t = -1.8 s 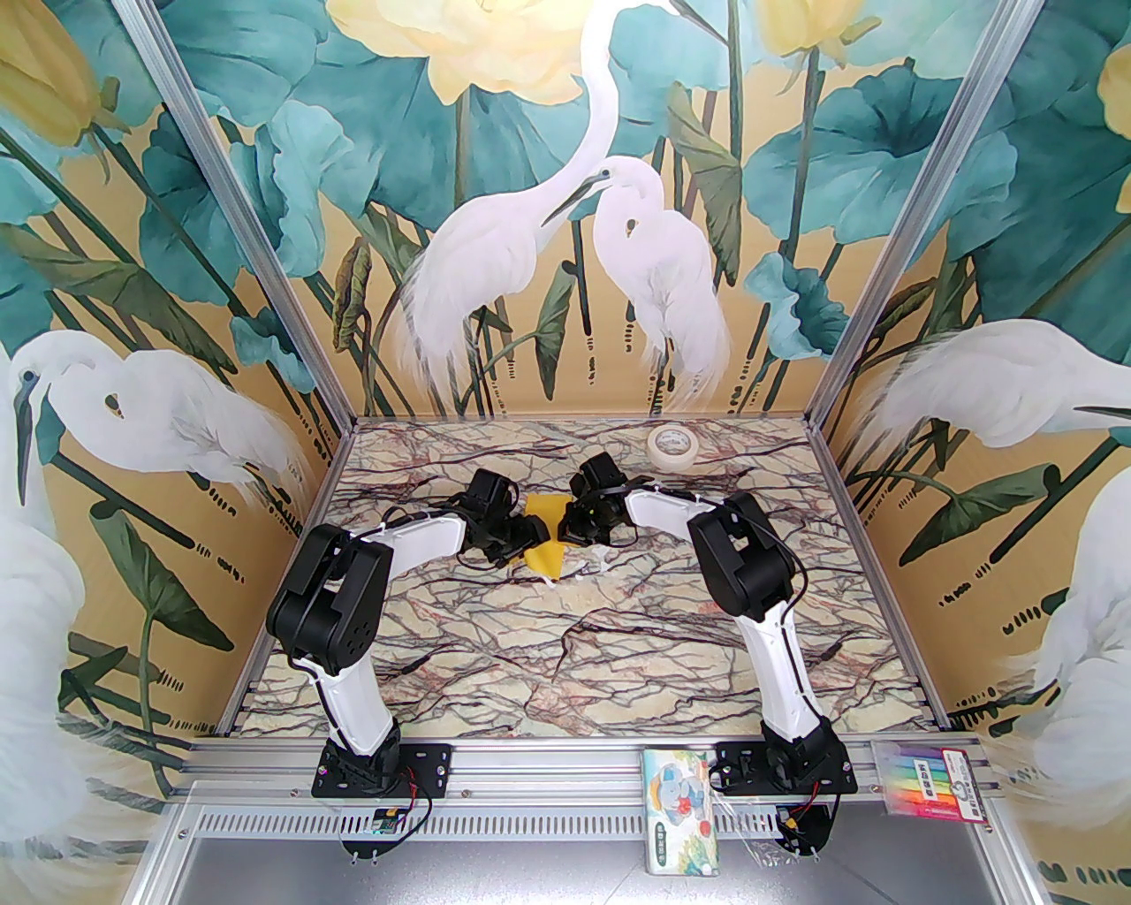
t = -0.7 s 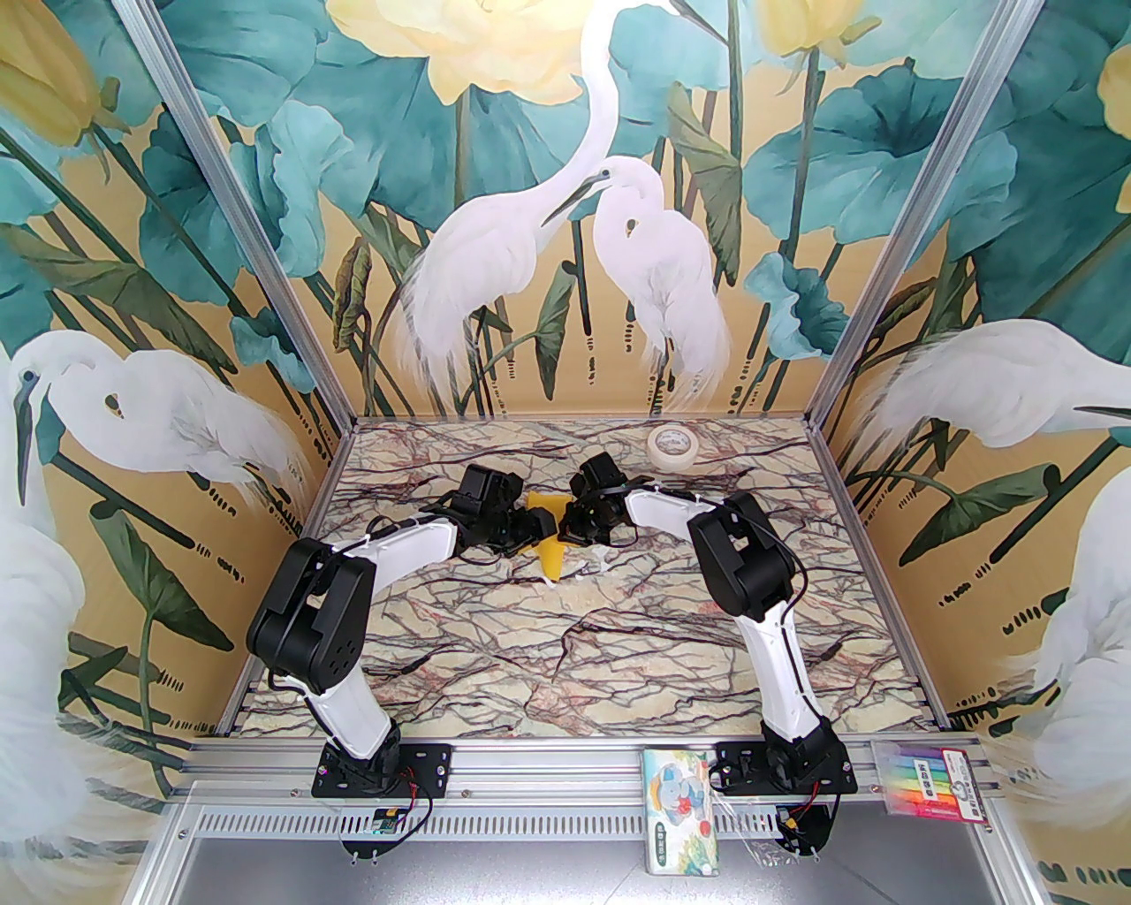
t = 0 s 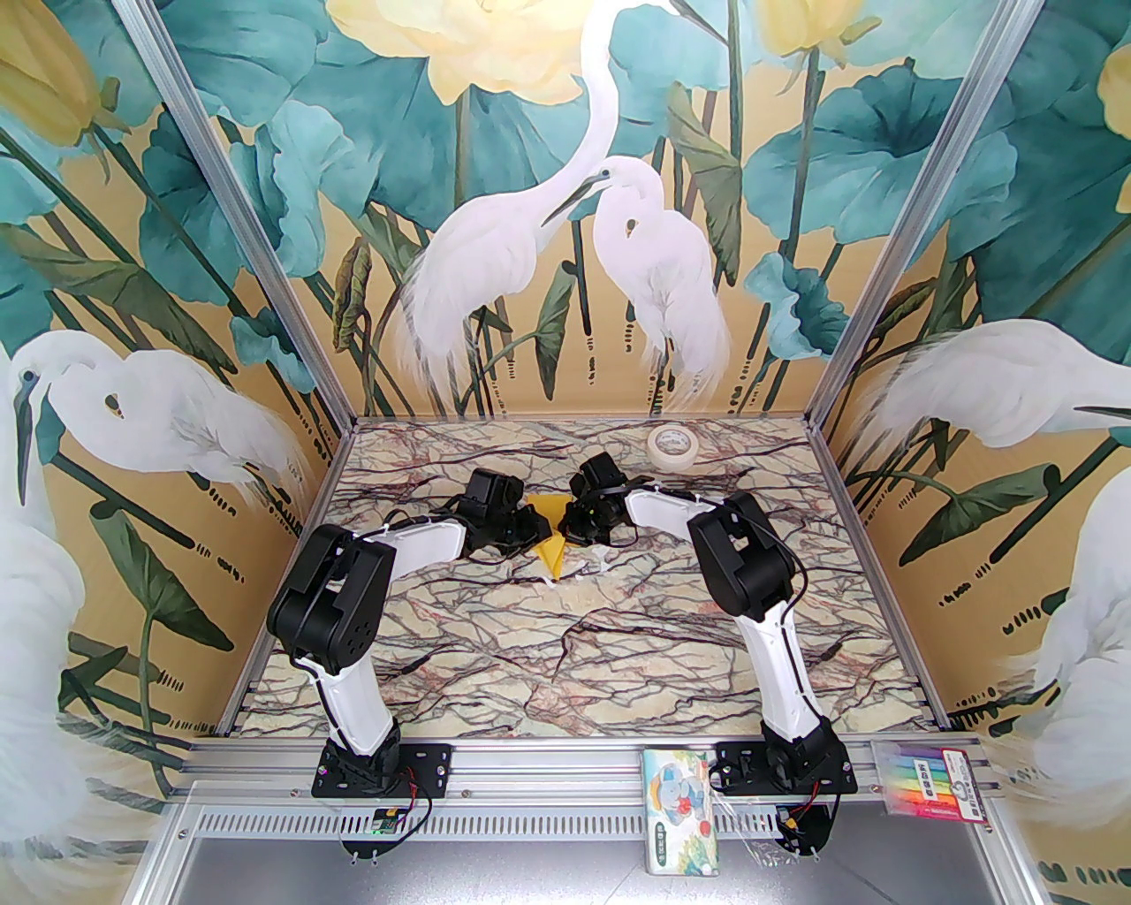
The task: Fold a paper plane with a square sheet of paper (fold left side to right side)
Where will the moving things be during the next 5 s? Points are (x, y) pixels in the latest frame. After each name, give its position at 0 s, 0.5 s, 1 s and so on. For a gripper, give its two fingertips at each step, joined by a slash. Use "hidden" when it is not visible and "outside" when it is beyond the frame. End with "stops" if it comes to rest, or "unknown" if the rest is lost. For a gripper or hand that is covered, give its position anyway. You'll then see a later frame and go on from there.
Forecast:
left gripper: (543, 539)/(543, 537) (541, 541)/(541, 540) (541, 543)/(541, 541) (541, 543)/(541, 541) (541, 543)/(541, 541) (543, 546)/(543, 544) (552, 561)/(552, 559) (555, 565)/(555, 563) (557, 568)/(557, 567) stops

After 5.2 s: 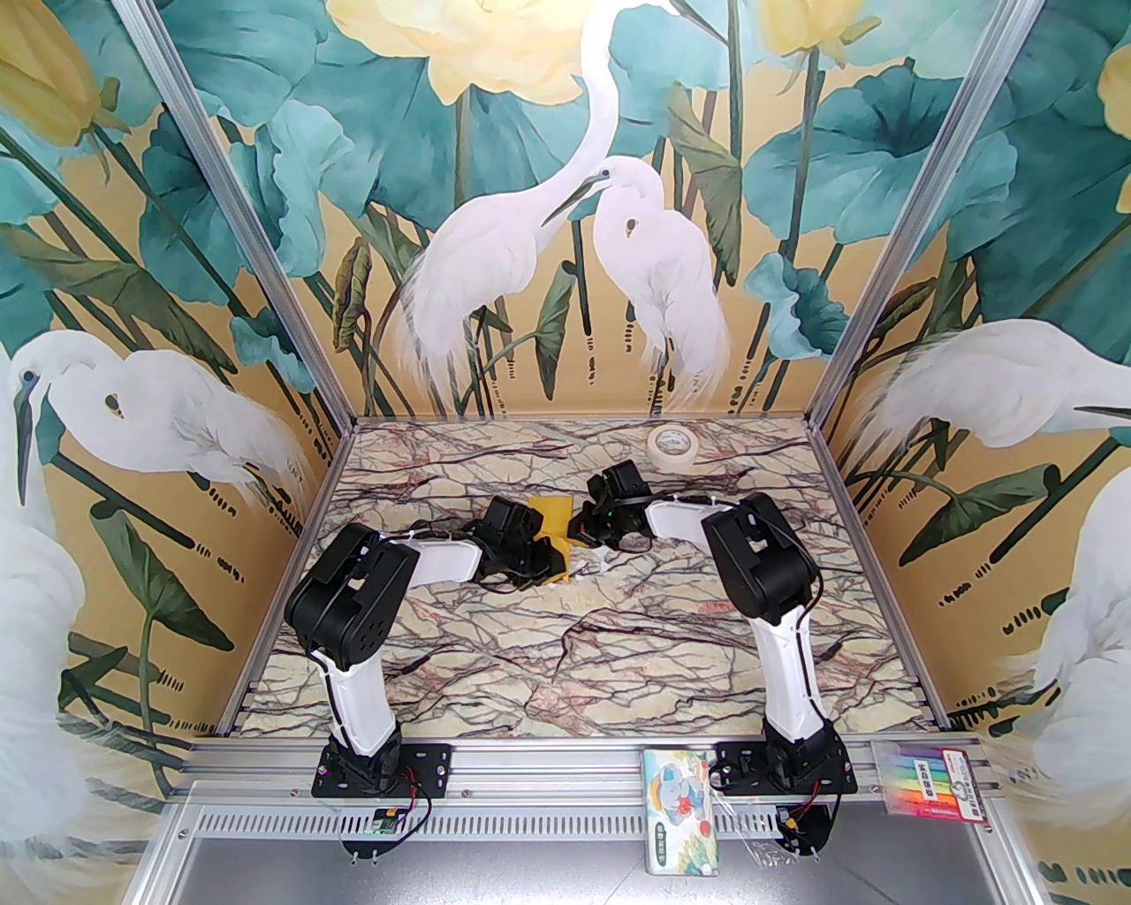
left gripper: (560, 573)/(560, 571) (562, 574)/(562, 572) (561, 568)/(561, 566) (551, 550)/(551, 549) (551, 554)/(551, 552) (551, 557)/(551, 555) (549, 546)/(549, 544) (543, 537)/(543, 536) (539, 537)/(539, 536) (535, 530)/(535, 529) (534, 526)/(534, 524)

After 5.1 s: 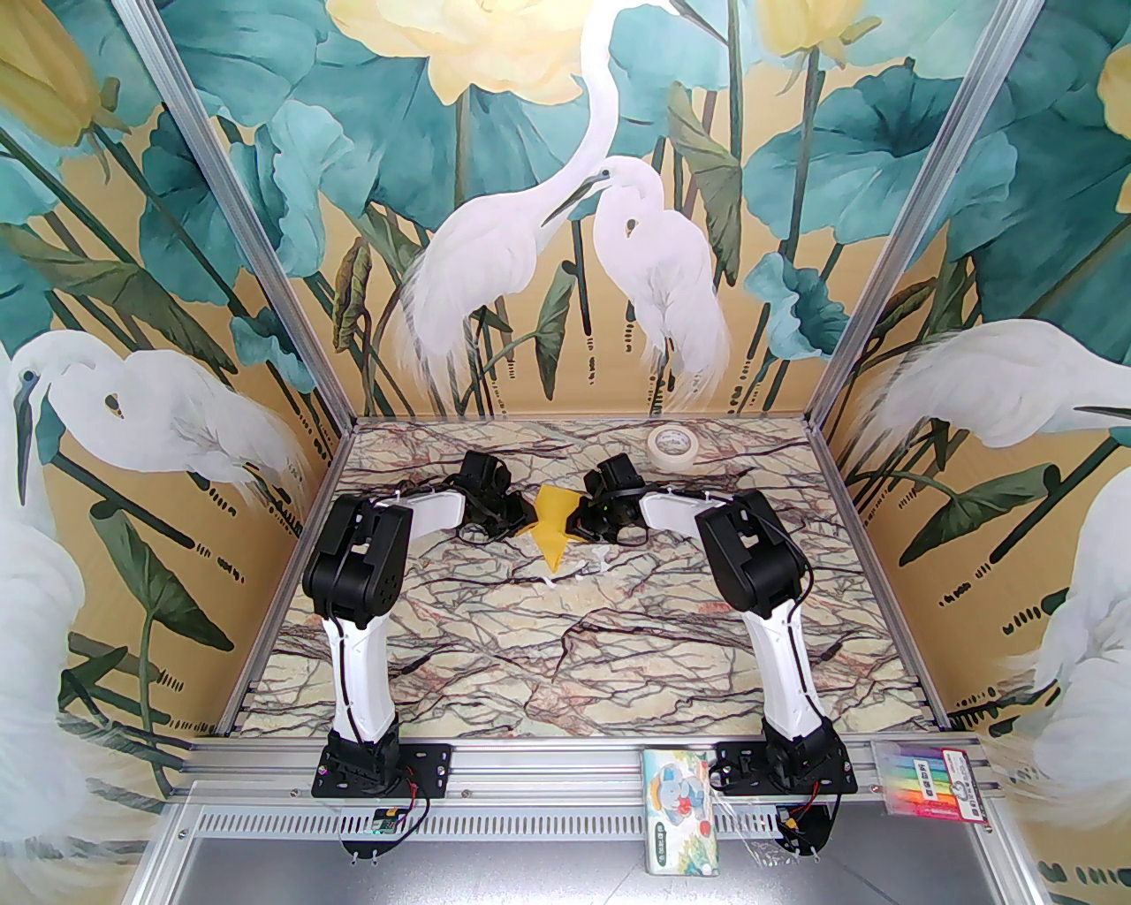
right gripper: (569, 536)/(569, 534) (569, 536)/(569, 534) (561, 535)/(561, 533) (553, 534)/(553, 533) (546, 535)/(546, 534) (548, 548)/(548, 546) (549, 554)/(549, 552) (551, 556)/(551, 554) (555, 563)/(555, 561) (561, 573)/(561, 571) (563, 561)/(563, 560)

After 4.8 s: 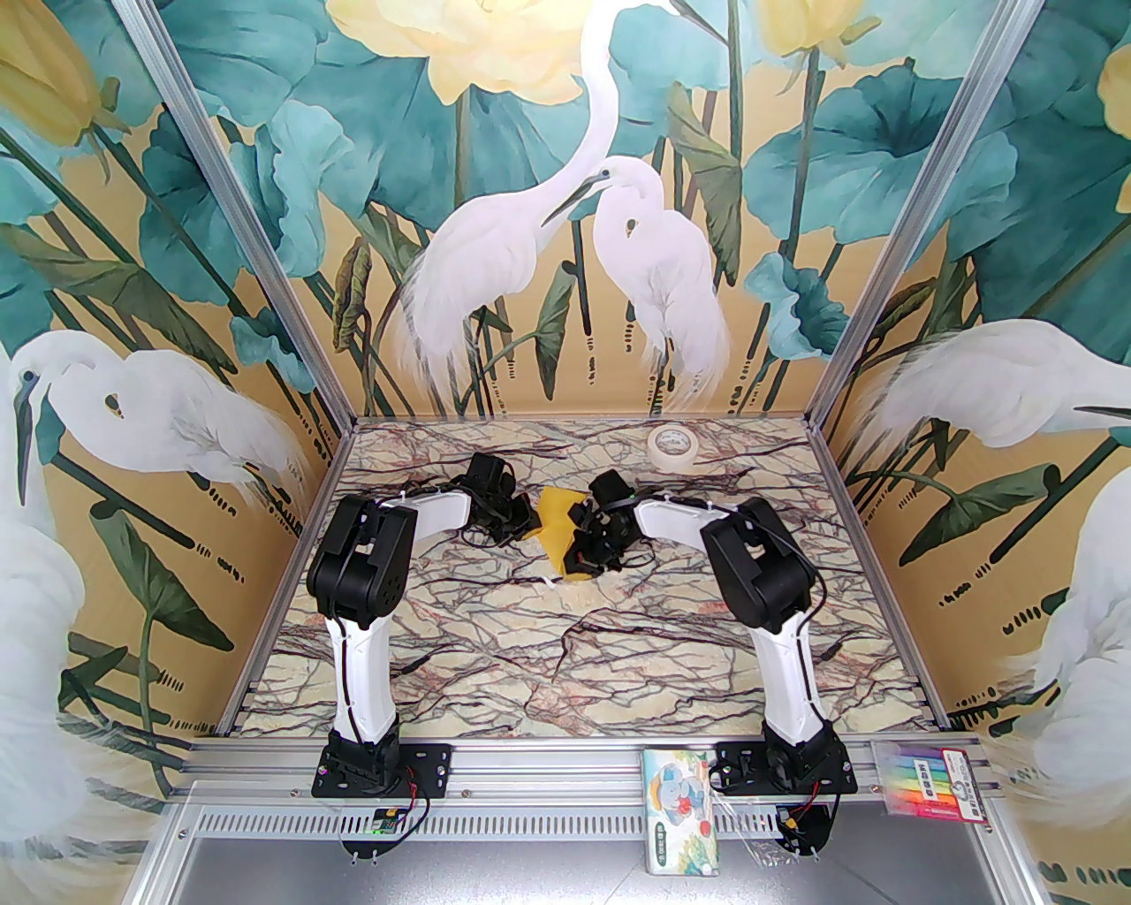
left gripper: (537, 529)/(537, 527) (537, 529)/(537, 527) (525, 523)/(525, 521) (514, 517)/(514, 515) (502, 511)/(502, 509) (518, 529)/(518, 527) (530, 532)/(530, 530) stops
right gripper: (567, 576)/(567, 574) (555, 532)/(555, 530) (555, 540)/(555, 538) (555, 547)/(555, 546) (555, 555)/(555, 553) (558, 537)/(558, 536) (567, 539)/(567, 537) stops

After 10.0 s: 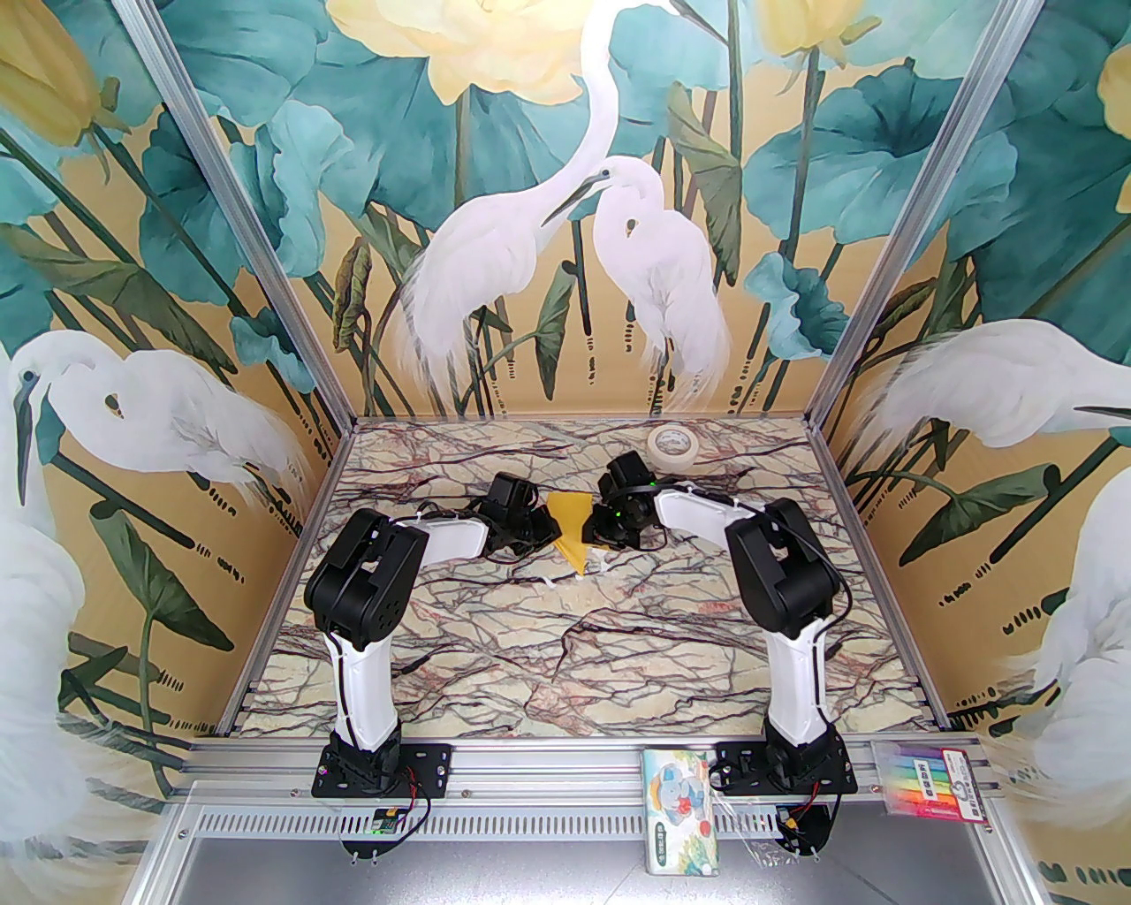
right gripper: (585, 544)/(585, 543) (569, 553)/(569, 552) (571, 555)/(571, 553) (574, 562)/(574, 560) (577, 569)/(577, 568) (573, 563)/(573, 561) (568, 551)/(568, 550) (573, 565)/(573, 563) (581, 576)/(581, 574) (592, 572)/(592, 571) (588, 544)/(588, 542)

